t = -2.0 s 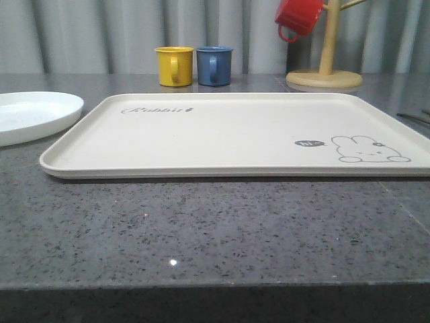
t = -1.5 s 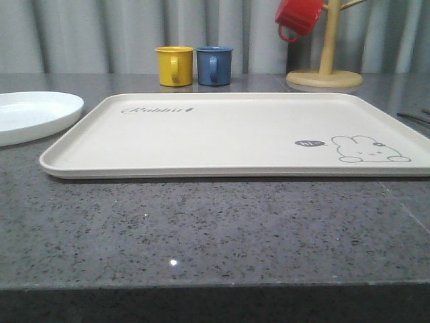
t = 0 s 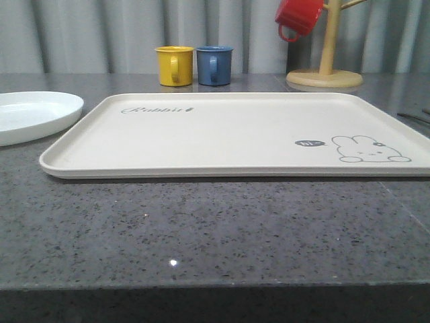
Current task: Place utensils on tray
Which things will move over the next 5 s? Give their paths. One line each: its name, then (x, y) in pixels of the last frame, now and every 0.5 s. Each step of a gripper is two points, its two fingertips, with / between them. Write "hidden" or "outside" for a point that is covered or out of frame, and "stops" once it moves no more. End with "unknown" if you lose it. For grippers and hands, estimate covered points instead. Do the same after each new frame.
white round plate: (9, 118) (9, 118) (9, 118) (9, 118) (13, 119) (30, 85) (110, 82) (165, 131) stops
left gripper: outside outside outside outside outside outside (45, 72)/(55, 68) (101, 116)/(112, 114) (90, 108)/(126, 101) outside outside

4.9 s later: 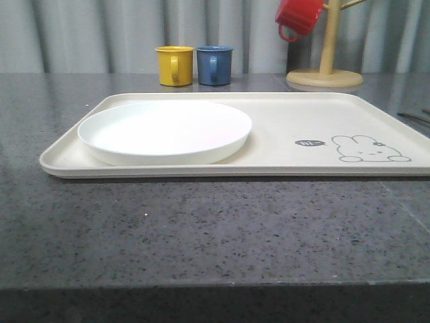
metal fork: (422, 121) (422, 121) (422, 121) (422, 121) (422, 121) (422, 121) (420, 112) (403, 96) (314, 118) (289, 127) (285, 133)
right gripper: outside outside outside outside outside (428, 134)/(429, 138) (428, 123)/(429, 126) (408, 106)/(415, 108) (306, 117)/(315, 118) (314, 83)/(331, 85) (355, 37)/(381, 39)

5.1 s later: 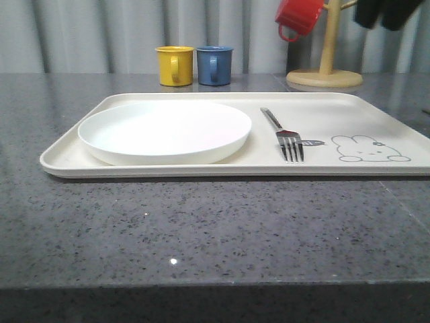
pair of metal chopsticks: (427, 112) (427, 112) (425, 110) (385, 116) (324, 133) (318, 135) stops
metal spoon: hidden hidden hidden hidden hidden hidden hidden hidden hidden (369, 114) (363, 127)
right gripper: (365, 26)/(393, 28) outside outside outside (333, 120)/(352, 125) (364, 79)/(389, 85) outside outside outside (352, 110)/(363, 114) (343, 113)/(366, 119)

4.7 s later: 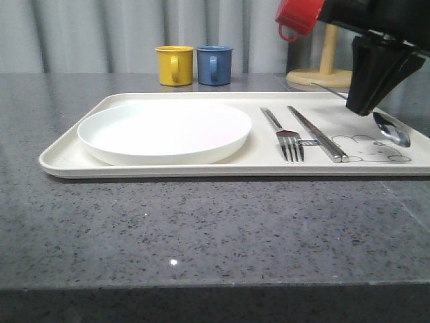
metal spoon: (369, 114) (359, 134) stops
right gripper: (352, 110)/(363, 114) (337, 116)/(367, 121) (362, 6)/(386, 7) outside outside outside outside outside outside outside outside

